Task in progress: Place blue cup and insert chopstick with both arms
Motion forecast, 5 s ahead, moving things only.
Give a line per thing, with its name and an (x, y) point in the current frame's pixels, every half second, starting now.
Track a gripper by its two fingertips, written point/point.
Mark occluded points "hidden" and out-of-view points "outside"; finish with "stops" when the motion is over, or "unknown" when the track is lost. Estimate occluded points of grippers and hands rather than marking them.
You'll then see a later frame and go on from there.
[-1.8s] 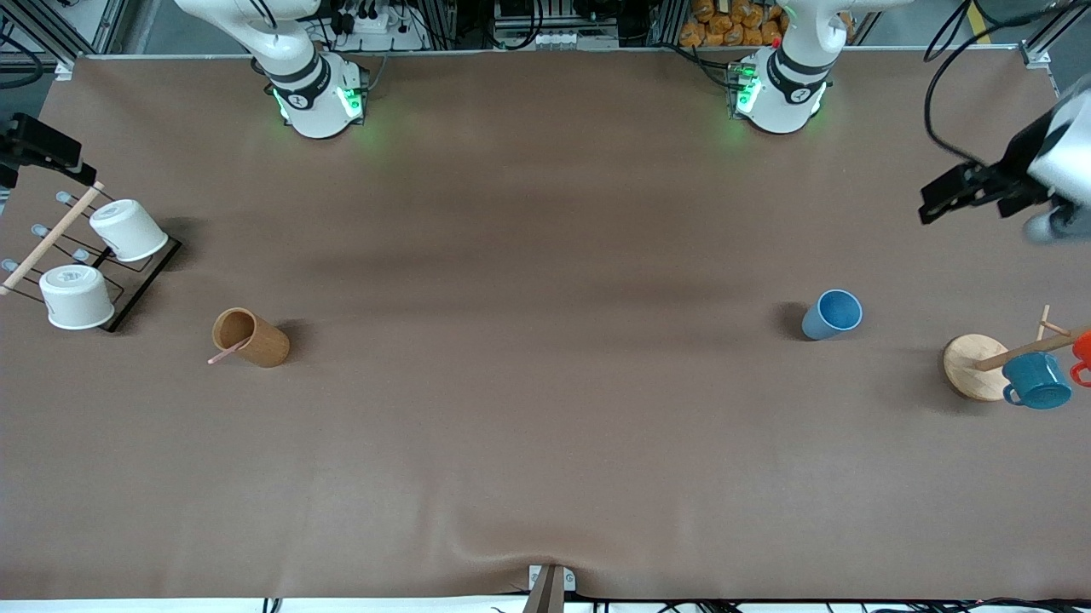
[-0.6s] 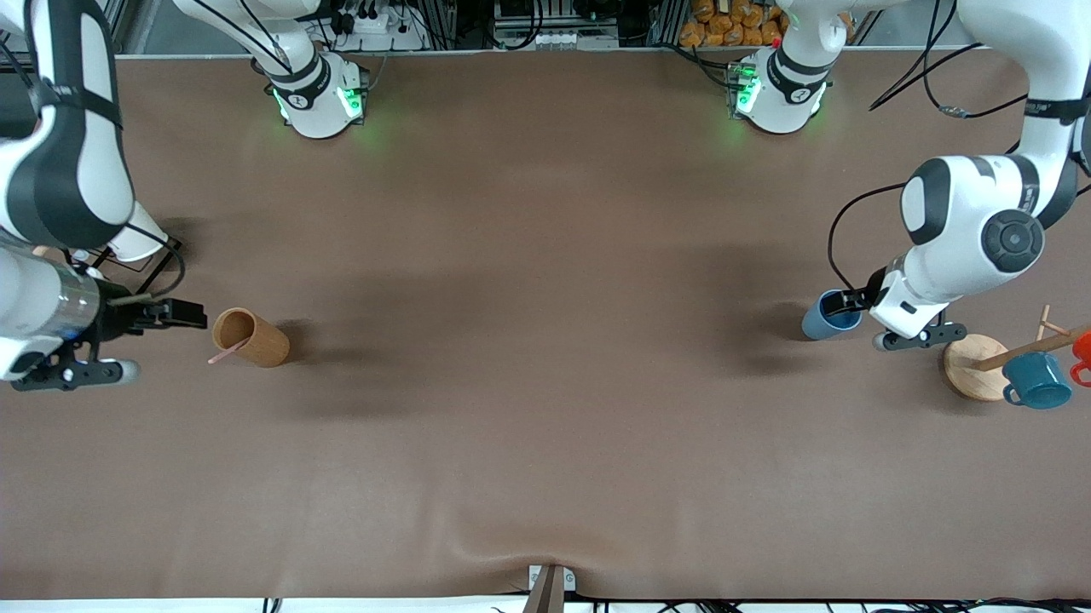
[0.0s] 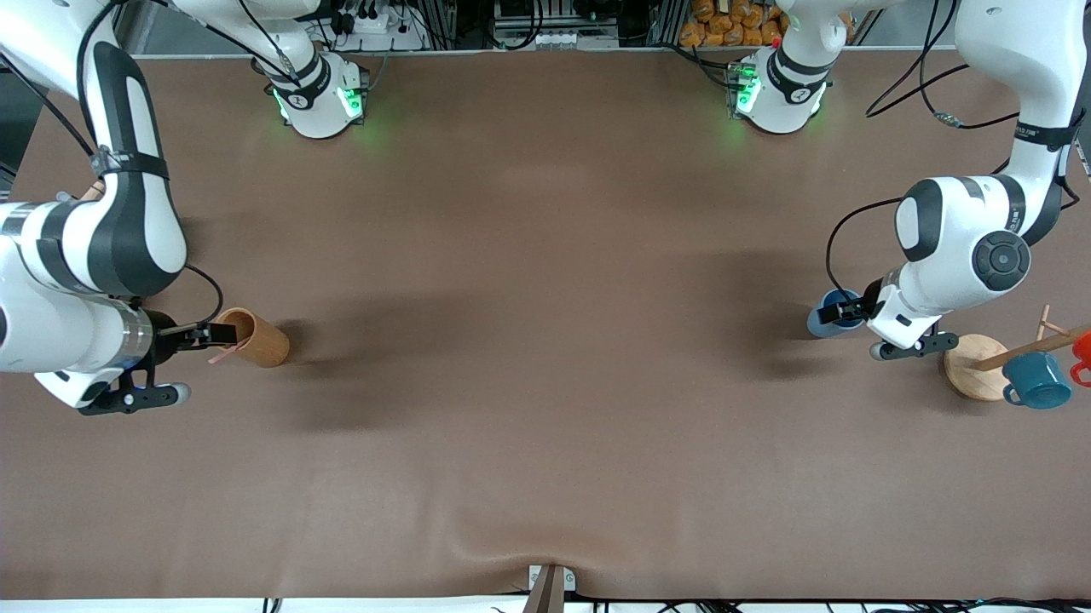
blue cup: (835, 315) (827, 319) (794, 322) hidden hidden hidden hidden hidden (552, 274) stops
pink chopstick: (234, 347) (234, 347) hidden hidden hidden hidden hidden hidden (263, 336) (365, 319) (477, 284)
robot's left gripper: (829, 320)/(865, 313) (839, 318)/(849, 317) (814, 323)/(816, 323) (661, 295)/(664, 295) (583, 279)/(586, 279) (562, 275)/(570, 274) (580, 292)/(624, 282) (684, 289)/(743, 272) (813, 284)/(881, 272) (922, 241)/(994, 238) (924, 206)/(996, 204)
robot's right gripper: (176, 346)/(231, 339) (199, 336)/(251, 330) (194, 352)/(247, 347) (187, 355)/(239, 352) (193, 353)/(242, 349) (216, 353)/(227, 353) (214, 355)/(219, 355) (183, 344)/(189, 343) (227, 341)/(234, 340) (351, 318)/(358, 316) (486, 268)/(492, 266)

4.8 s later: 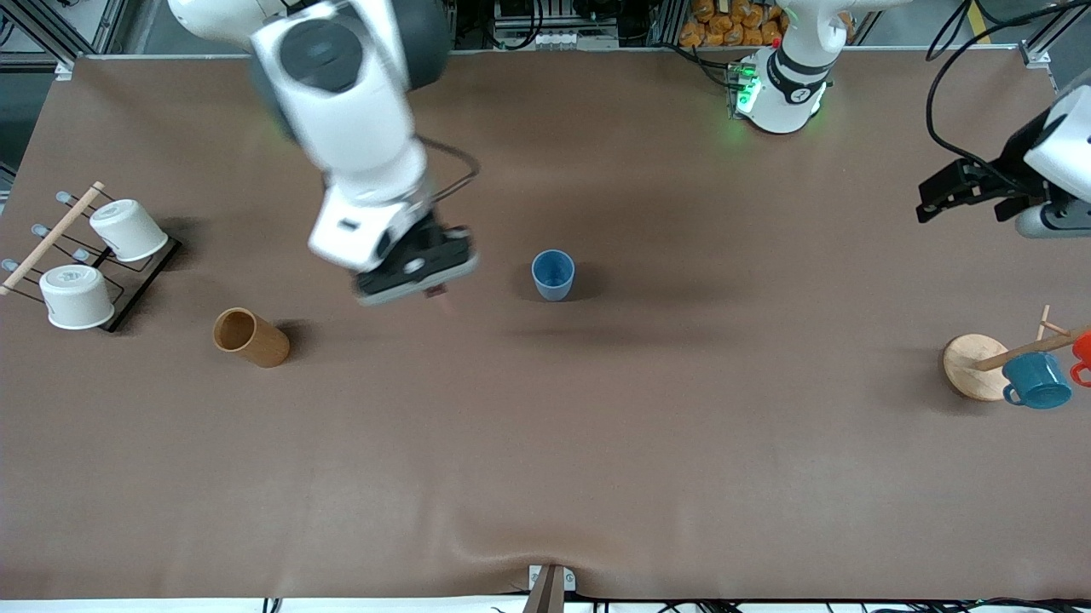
pink chopstick: (442, 300) (529, 261) (556, 250) (557, 254) (554, 264) (554, 271) hidden hidden (568, 271) stops
robot's left gripper: (924, 216)/(996, 215) (931, 191)/(1004, 189) (927, 184)/(1001, 181) (918, 188)/(990, 186) (922, 190)/(994, 188) (920, 190)/(992, 188) (919, 190)/(992, 188) (919, 190)/(992, 188) (919, 190)/(992, 188) (917, 191)/(989, 189) (914, 196)/(986, 195)
robot's right gripper: (431, 291)/(437, 289) (534, 243)/(540, 242) (559, 234)/(564, 233) (559, 241)/(564, 240) (557, 255)/(562, 254) (550, 269)/(555, 268) (542, 274)/(561, 271) (533, 266)/(584, 258) (462, 276)/(521, 270) (282, 329)/(348, 322) (103, 273)/(171, 272)

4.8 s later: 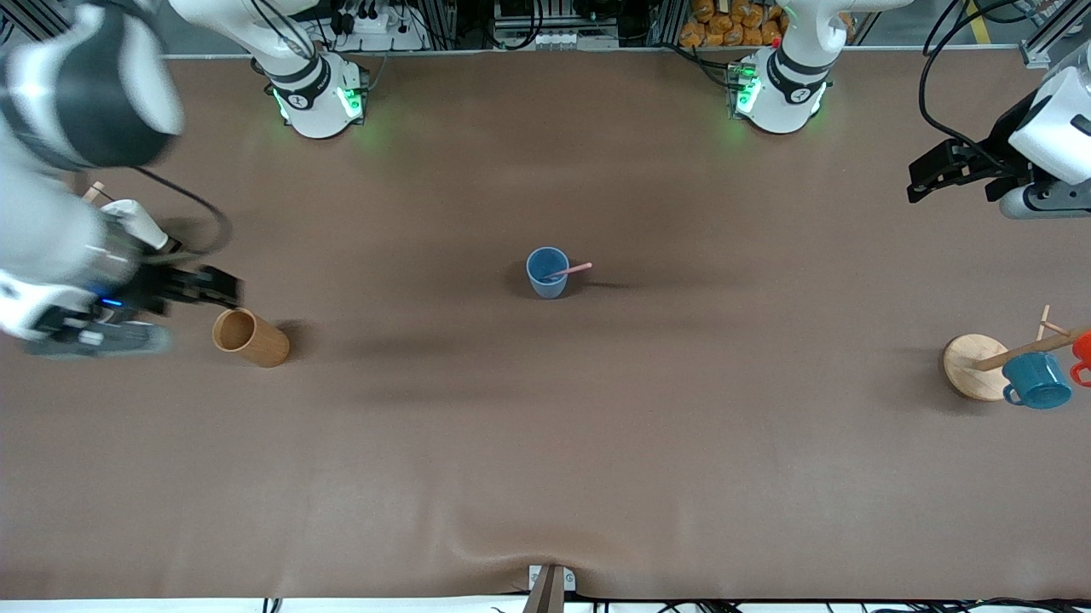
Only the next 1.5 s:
robot's right gripper: (172, 309)/(239, 304) (28, 222)/(101, 221) (2, 186)/(77, 185) (2, 184)/(76, 185)

